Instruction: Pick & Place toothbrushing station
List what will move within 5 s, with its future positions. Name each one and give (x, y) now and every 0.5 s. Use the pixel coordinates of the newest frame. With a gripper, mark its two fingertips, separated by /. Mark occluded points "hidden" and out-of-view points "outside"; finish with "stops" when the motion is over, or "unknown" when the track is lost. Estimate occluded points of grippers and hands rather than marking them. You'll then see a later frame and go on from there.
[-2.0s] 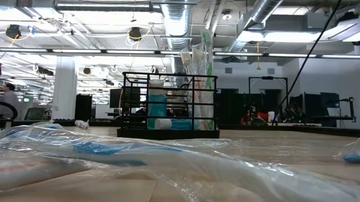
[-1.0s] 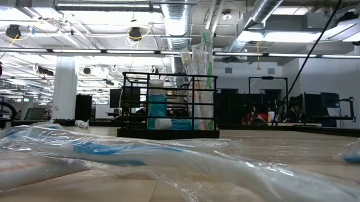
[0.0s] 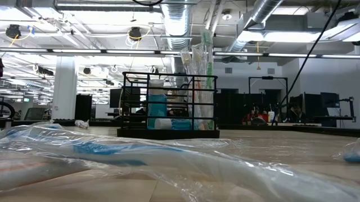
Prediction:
wrapped maroon and white toothbrush: hidden hidden hidden (157, 18) (140, 39) (135, 56) (133, 71) (133, 77) (139, 72) (142, 71) (142, 71)
robot's left gripper: outside outside outside outside (149, 15)/(150, 15) (149, 29)/(150, 28) (144, 46)/(144, 45) (139, 60)/(142, 56) (121, 48)/(126, 26) (96, 71)/(107, 61) (78, 88)/(93, 85)

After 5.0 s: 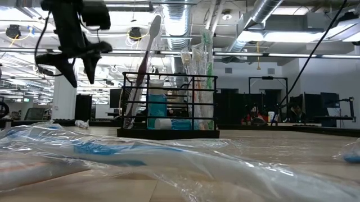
wrapped purple and white toothbrush: (82, 124) (82, 124) (83, 124) (86, 119) (91, 110) hidden hidden hidden hidden hidden hidden
robot's left gripper: (78, 88)/(93, 85) (79, 111)/(94, 110) (81, 121)/(96, 120) (80, 128)/(89, 128) (97, 109)/(97, 109) (130, 9)/(130, 8) outside outside outside outside outside

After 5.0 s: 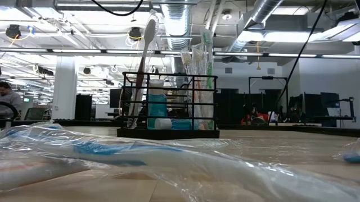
wrapped purple and white toothbrush: hidden hidden hidden hidden hidden hidden hidden (137, 11) (141, 36) (139, 56) (137, 69)
robot's left gripper: outside outside outside outside outside outside outside outside (151, 13)/(152, 12) (152, 35)/(152, 35) (152, 45)/(153, 45)

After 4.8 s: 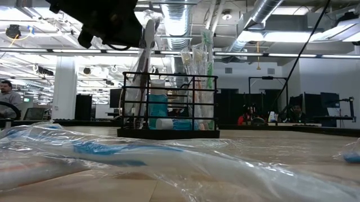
wrapped purple and white toothbrush: (138, 66) (135, 73) (134, 78) stops
wrapped blue and white toothbrush: (33, 128) (33, 128) (33, 128) (33, 128) (33, 128) (33, 128) (33, 128) (30, 128) (74, 80) (116, 50) (148, 36)
wrapped green and white toothbrush: (14, 131) (14, 131) (14, 131) (14, 131) (14, 131) (14, 131) (14, 131) (14, 131) (30, 132) (37, 132) (37, 132)
robot's left gripper: (153, 45)/(153, 45) (145, 56)/(145, 55) (142, 62)/(149, 57) (130, 27)/(139, 6) (56, 37)/(56, 11) (25, 77)/(33, 60) (23, 117)/(32, 109) (19, 143)/(21, 144) (86, 86)/(86, 86) (136, 19)/(136, 19) (161, 16)/(161, 16)

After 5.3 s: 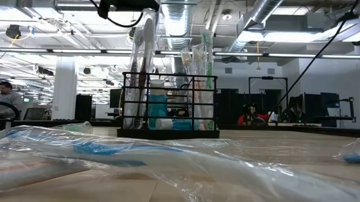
wrapped blue and white toothbrush: (151, 35) (136, 45) (135, 57) (136, 73) (137, 80) (139, 83) (142, 84) stops
wrapped green and white toothbrush: (37, 132) (37, 132) (37, 132) (37, 132) (37, 132) (37, 132) (37, 132) (37, 132) (37, 132) (37, 132) (38, 122)
robot's left gripper: (157, 8)/(157, 8) (138, 19)/(138, 19) (138, 34)/(138, 34) (142, 52)/(142, 52) (143, 64)/(143, 64) (140, 51)/(145, 41) (109, 54)/(112, 31) (26, 86)/(15, 70) outside outside outside

